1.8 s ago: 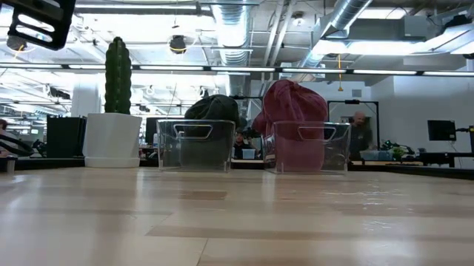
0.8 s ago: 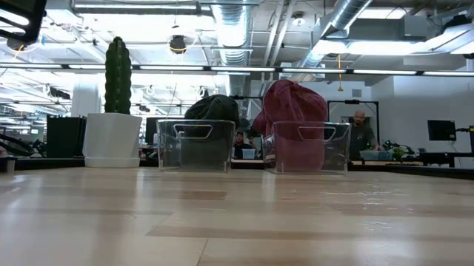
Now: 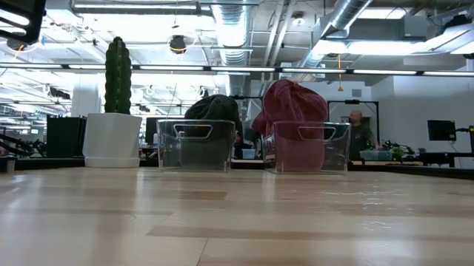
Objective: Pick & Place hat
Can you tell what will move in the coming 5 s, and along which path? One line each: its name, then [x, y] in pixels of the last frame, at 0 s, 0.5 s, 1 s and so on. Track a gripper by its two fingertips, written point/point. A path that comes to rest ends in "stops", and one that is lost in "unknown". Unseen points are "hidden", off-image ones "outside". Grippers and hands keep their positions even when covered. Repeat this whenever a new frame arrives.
dark green baseball cap: hidden hidden hidden [218, 4] [199, 32] [136, 69] [124, 58] [167, 45] [259, 66] [218, 41] [193, 52]

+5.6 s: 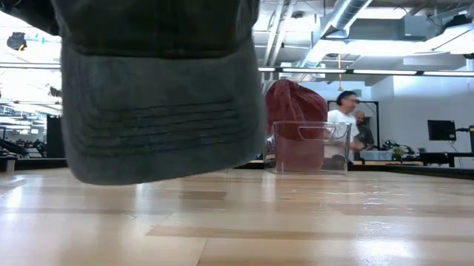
dark green baseball cap: [161, 66] [205, 75] [234, 81] [205, 67] [195, 39] [197, 52] [185, 57] [183, 65] [181, 73] [181, 70] [184, 53]

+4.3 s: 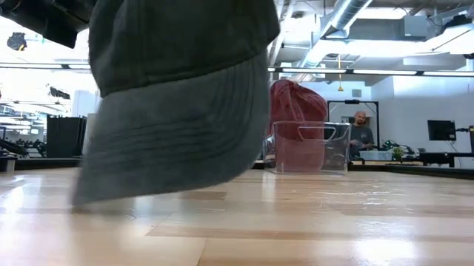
dark green baseball cap: [180, 78] [183, 60] [186, 42] [191, 41] [190, 54] [199, 75] [201, 96] [203, 111] [203, 114] [205, 129] [205, 133]
robot's left gripper: outside outside outside outside [177, 1]/[177, 1] [194, 35]/[194, 35] [196, 62]/[196, 62] [201, 71]/[201, 71] [202, 77]/[201, 77] [203, 79]/[200, 77] [205, 76]/[200, 72]
robot's right gripper: outside outside outside [326, 93]/[323, 96] [294, 166]/[294, 166] [302, 179]/[302, 181] [327, 181]/[325, 184] [332, 181]/[331, 183] [327, 182]/[327, 184] stops

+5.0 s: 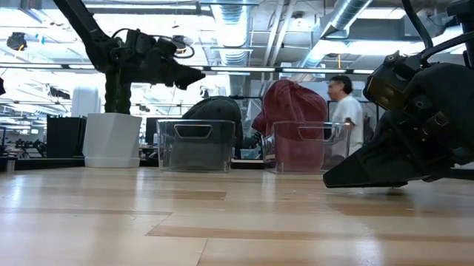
robot's left gripper: [205, 76]/[200, 72] [194, 28]/[185, 21] [155, 33]/[147, 24] [117, 36]/[104, 24] outside [125, 5]/outside [127, 7]/outside outside outside stops
robot's right gripper: [327, 181]/[326, 183] [317, 174]/[316, 175] [318, 35]/[313, 43] outside [378, 49]/[372, 53] [390, 72]/[384, 75] [390, 76]/[384, 80] stops

